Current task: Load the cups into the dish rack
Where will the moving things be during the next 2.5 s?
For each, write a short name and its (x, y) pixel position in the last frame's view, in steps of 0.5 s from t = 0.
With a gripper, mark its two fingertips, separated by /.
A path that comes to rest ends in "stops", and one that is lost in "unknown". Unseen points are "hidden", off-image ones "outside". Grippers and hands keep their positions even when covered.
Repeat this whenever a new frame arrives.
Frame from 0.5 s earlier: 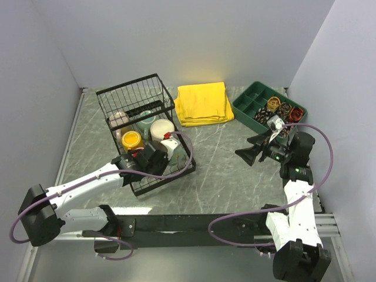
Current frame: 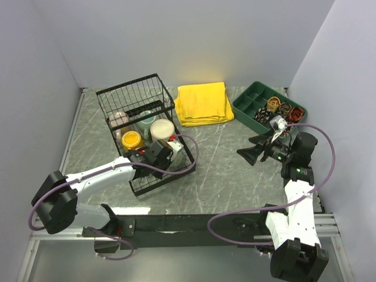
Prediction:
robot's left gripper: (161, 170)/(162, 171) (162, 170)/(164, 171) (161, 166)/(167, 170) (143, 142)/(163, 150) (98, 135)/(121, 133) (76, 140)/(96, 134)
robot's right gripper: (238, 150)/(249, 139) (239, 149)/(250, 138) (240, 149)/(251, 138) (247, 144)/(263, 136) (290, 126)/(318, 131) (302, 130)/(330, 139)

